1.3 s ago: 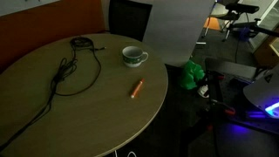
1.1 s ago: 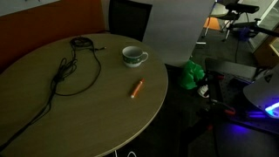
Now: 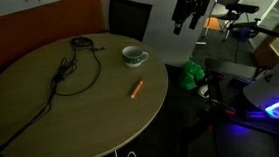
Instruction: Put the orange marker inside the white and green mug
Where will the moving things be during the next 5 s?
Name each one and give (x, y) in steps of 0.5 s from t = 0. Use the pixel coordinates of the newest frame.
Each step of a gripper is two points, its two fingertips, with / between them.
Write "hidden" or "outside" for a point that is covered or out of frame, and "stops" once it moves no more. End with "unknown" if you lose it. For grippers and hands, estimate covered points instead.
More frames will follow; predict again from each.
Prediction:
orange marker: (137, 88) (137, 88) (137, 88) (137, 88) (137, 88) (137, 88) (137, 88) (135, 86) (132, 73) (133, 50) (135, 44)
gripper: (190, 28)/(177, 33) (177, 50)/(159, 52) (170, 58)/(151, 59) (171, 56)/(152, 58) (165, 66)/(146, 65) (156, 77)/(139, 75) (146, 84)/(133, 82) (140, 85)/(136, 84) (134, 73)/(131, 72) (135, 46)/(132, 45) (138, 36)/(134, 36)

